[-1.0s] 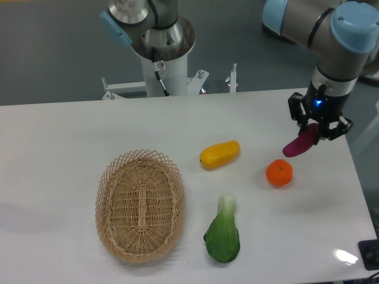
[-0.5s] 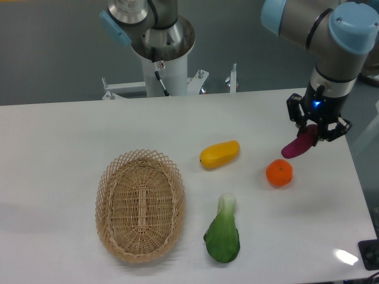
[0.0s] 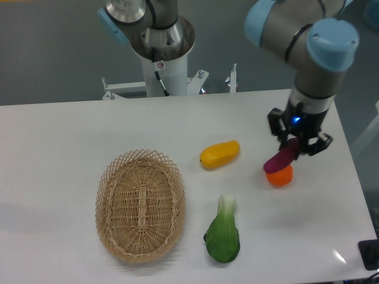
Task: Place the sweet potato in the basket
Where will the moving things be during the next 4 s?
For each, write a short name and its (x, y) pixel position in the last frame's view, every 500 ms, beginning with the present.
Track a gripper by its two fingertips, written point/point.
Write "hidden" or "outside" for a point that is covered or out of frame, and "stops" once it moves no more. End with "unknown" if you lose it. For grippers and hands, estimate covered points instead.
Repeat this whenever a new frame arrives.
purple sweet potato: (282, 157) (227, 184) (162, 199) (136, 201) stops
gripper: (295, 165)/(284, 159) (239, 190)/(228, 185) (175, 204)/(165, 199) (149, 207)/(140, 202) (147, 209)/(137, 203) (154, 215)/(131, 200) (172, 228)/(143, 212) (249, 218)/(213, 204) (288, 174)/(255, 156)

